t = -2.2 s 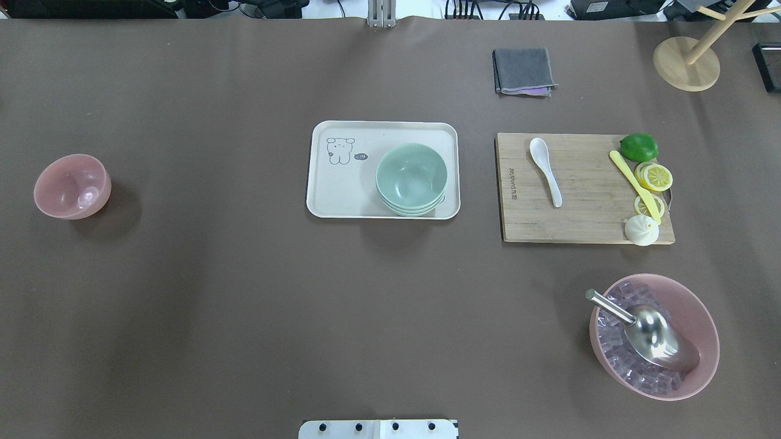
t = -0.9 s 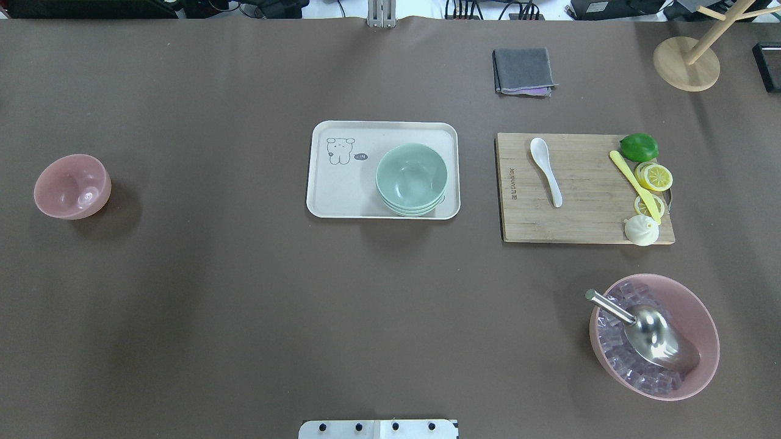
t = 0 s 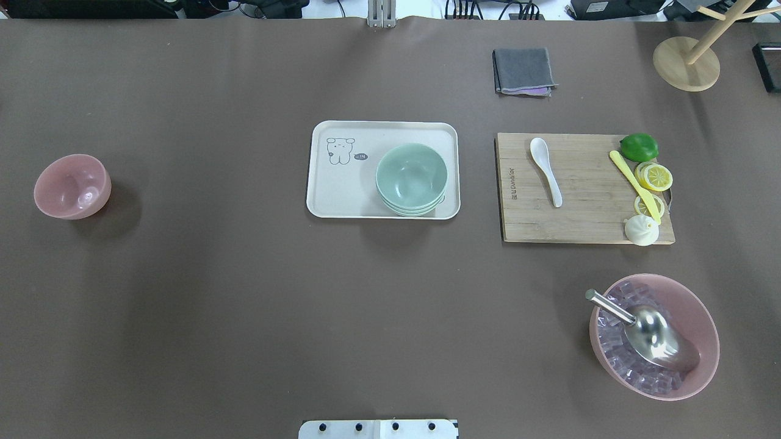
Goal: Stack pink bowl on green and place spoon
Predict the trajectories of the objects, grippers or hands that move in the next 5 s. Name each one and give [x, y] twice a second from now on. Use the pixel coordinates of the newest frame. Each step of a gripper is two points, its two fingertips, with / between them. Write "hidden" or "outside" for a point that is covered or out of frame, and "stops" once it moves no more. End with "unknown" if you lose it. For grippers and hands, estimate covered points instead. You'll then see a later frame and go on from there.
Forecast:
small pink bowl: [72, 187] [72, 187] [72, 187] [72, 187] [73, 187] [76, 188] [109, 162] [165, 140] [288, 154] [387, 168] [408, 166]
robot's left gripper: outside outside outside/[15, 156] [9, 160]/[44, 172] [37, 171]/[58, 179] [50, 176]/[53, 177] [67, 164]/[68, 164] [123, 134]/[124, 134] [257, 168]/[259, 168] [349, 175]/[351, 175] [370, 172]/[372, 172]
robot's right gripper: outside [759, 154]/outside [725, 167]/[767, 155] [721, 171]/[763, 159] stops

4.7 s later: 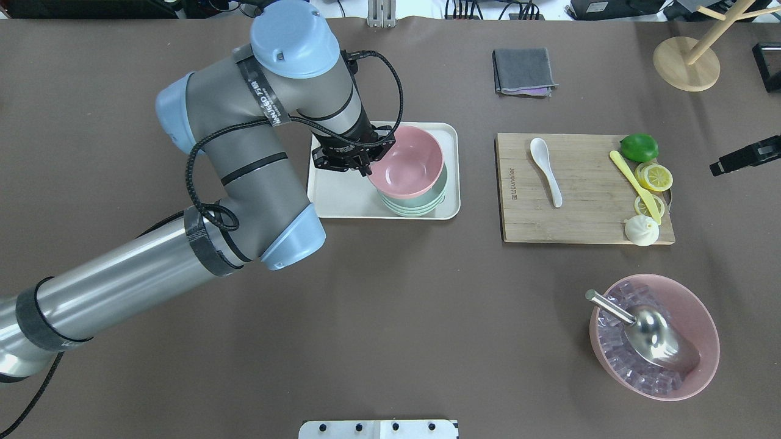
robot's left gripper: [365, 170]/[367, 170] [372, 176]/[374, 176] [373, 178]/[375, 178] [374, 183]/[376, 183] [377, 183]/[378, 183] [375, 181]/[386, 178] [333, 173]/[379, 164] [179, 139]/[229, 141] outside/[7, 108] outside outside
robot's right gripper: [719, 170]/[761, 157] [719, 170]/[761, 158] [719, 170]/[761, 157] [719, 169]/[761, 157] [719, 169]/[761, 157] [718, 169]/[760, 156] [712, 163]/[754, 151] [664, 155]/[706, 145] [588, 163]/[631, 156] [552, 176]/[594, 171] [539, 186]/[575, 180]

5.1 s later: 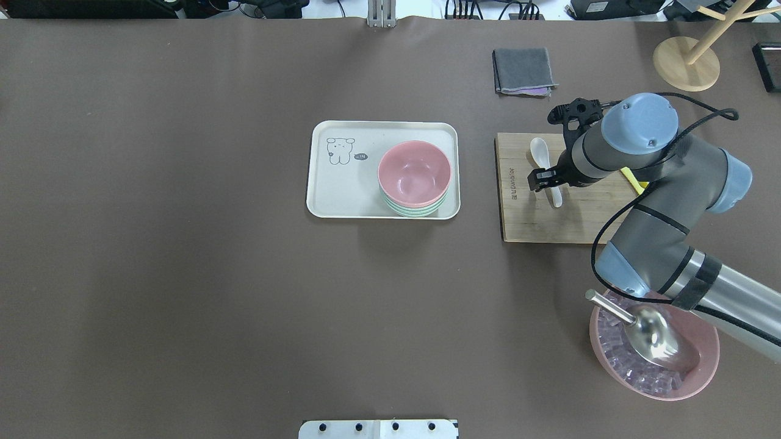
white ceramic spoon: [545, 169] [547, 169] [542, 161] [515, 138] [469, 119] [431, 161] [417, 181] [413, 188] stops
robot's right gripper: [540, 187]/[572, 181] [550, 186]/[558, 185] [546, 180]/[554, 178] [520, 156]/[528, 155] [467, 136]/[476, 135] [426, 171]/[435, 171] [413, 189]/[423, 189] [401, 184]/[438, 184] [436, 131]/[486, 131] [581, 79]/[631, 71] [742, 90]/outside

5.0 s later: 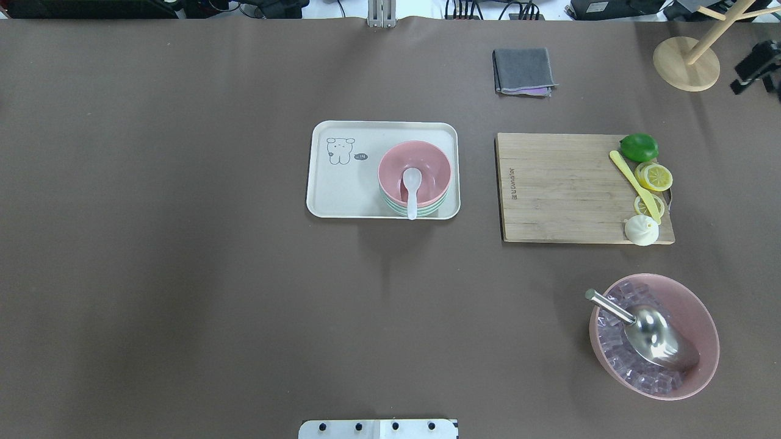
robot's right gripper: [744, 90]/outside outside outside outside outside outside outside outside stops

